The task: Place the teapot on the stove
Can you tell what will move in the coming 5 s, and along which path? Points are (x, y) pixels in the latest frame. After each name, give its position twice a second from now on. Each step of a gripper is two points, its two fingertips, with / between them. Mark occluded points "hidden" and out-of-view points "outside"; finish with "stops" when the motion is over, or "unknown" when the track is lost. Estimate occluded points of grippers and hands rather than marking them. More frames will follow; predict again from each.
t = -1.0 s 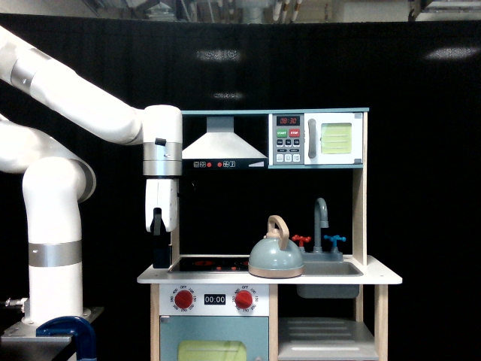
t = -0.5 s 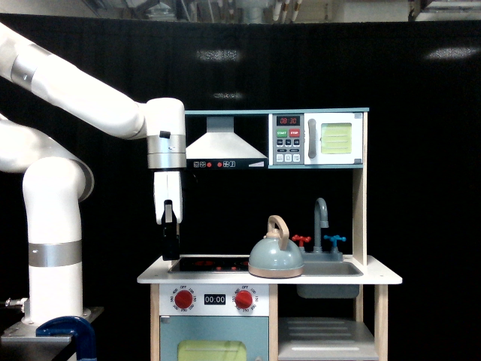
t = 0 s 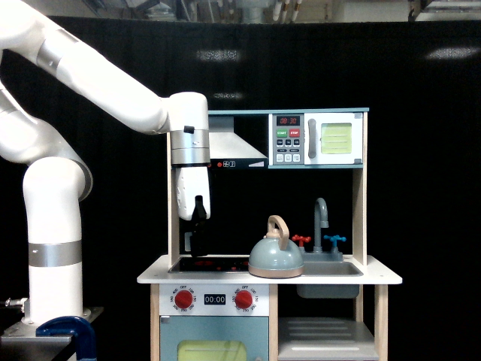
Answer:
gripper: (191, 245)/(204, 251) (212, 243)/(245, 247) (237, 237)/(278, 239) (262, 236)/(304, 238) (275, 232)/(313, 236) (275, 223)/(313, 227) (268, 221)/(305, 225) (264, 222)/(300, 226) (264, 225)/(299, 229) (277, 231)/(285, 231) (274, 226)/(274, 226)

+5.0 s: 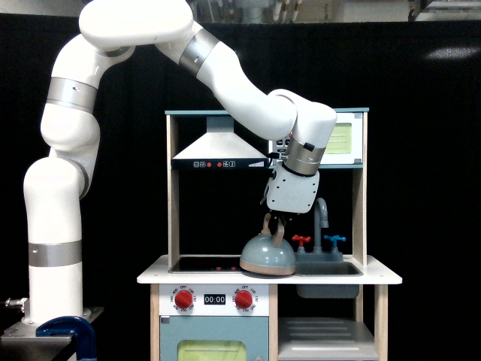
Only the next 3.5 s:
blue-gray toy teapot: (268, 247) (228, 238) (216, 239) (204, 240) stops
gripper: (274, 226)/(274, 226) (239, 222)/(239, 222) (216, 221)/(216, 221) (211, 223)/(211, 223) (198, 221)/(222, 224) (193, 214)/(227, 218) (189, 203)/(224, 207) (185, 192)/(222, 196)

